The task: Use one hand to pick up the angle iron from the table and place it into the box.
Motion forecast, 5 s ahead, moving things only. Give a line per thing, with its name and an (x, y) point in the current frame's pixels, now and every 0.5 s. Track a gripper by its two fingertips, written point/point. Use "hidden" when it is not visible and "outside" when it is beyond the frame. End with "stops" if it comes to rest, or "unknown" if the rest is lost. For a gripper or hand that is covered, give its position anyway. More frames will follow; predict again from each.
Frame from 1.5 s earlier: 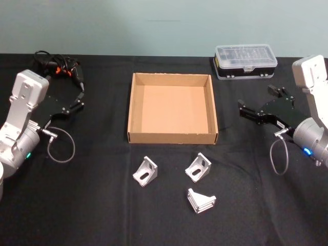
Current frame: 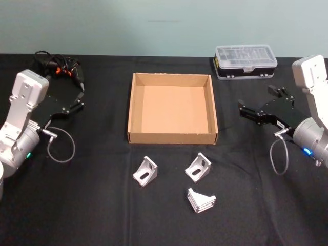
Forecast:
robot's right gripper: (240, 104)/(269, 89) (240, 104)/(269, 89) (235, 101)/(264, 85) (222, 113)/(250, 95) (203, 150)/(227, 128) (198, 165)/(220, 144) (195, 171)/(216, 151) (195, 175)/(216, 155) (198, 171)/(212, 157) (204, 166)/(208, 162) (204, 165)/(206, 163)

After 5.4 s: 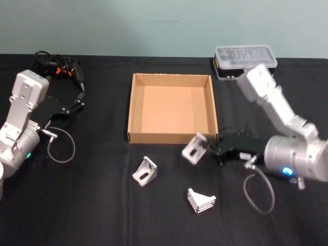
silver angle bracket: (195, 149) (199, 109) (198, 85) (191, 88) (190, 95) stops
robot's right gripper: (204, 143)/(207, 141) (213, 93)/(216, 91) (206, 81)/(208, 79) (197, 84)/(200, 83) (195, 88)/(199, 85) (192, 84)/(208, 74) (191, 96)/(216, 77) (199, 157)/(218, 128) (230, 204)/(237, 167) (239, 218)/(239, 180) (224, 212)/(224, 175)

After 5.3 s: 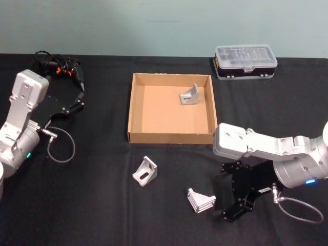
silver angle bracket: (200, 201) (200, 201) (200, 201) (200, 201) (199, 198) (194, 186) (190, 158) (191, 98) (177, 86) (164, 82) (158, 95)
robot's right gripper: (218, 214)/(217, 178) (213, 217)/(210, 181) (211, 217)/(208, 181) (210, 215)/(207, 185) (208, 204)/(207, 191) (205, 201)/(205, 196) (198, 164)/(199, 159) (199, 100)/(202, 97) (181, 82)/(183, 79) (164, 89)/(166, 86) (162, 102)/(164, 99)

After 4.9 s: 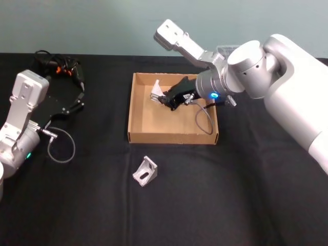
silver angle bracket: (158, 93) (159, 103) stops
silver angle bracket: (146, 172) (146, 172) (146, 172) (146, 172) (146, 172) (146, 172) (146, 172) (146, 172) (146, 172) (146, 171) (149, 160)
robot's right gripper: (161, 100)/(163, 97) (161, 105)/(165, 101) (157, 104)/(168, 90) (163, 121)/(181, 96) (155, 146)/(174, 119) (148, 167)/(169, 142) (142, 169)/(163, 146) (141, 169)/(162, 146) (139, 170)/(157, 150) (145, 166)/(154, 156) (148, 163)/(151, 159)

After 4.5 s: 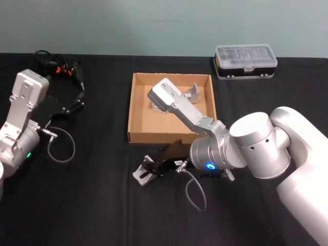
silver angle bracket: (146, 171) (149, 160) (153, 150) (171, 133) (198, 111) (197, 111) (193, 114) (192, 116) (191, 118) stops
robot's right gripper: (145, 166)/(154, 156) (148, 163)/(151, 159) (149, 149)/(152, 146) (176, 117)/(179, 113) (200, 104)/(203, 101) (198, 105)/(201, 103) (194, 108)/(198, 105) (193, 109)/(196, 107) (192, 112)/(195, 110) (186, 113)/(199, 104) (188, 100)/(212, 84)

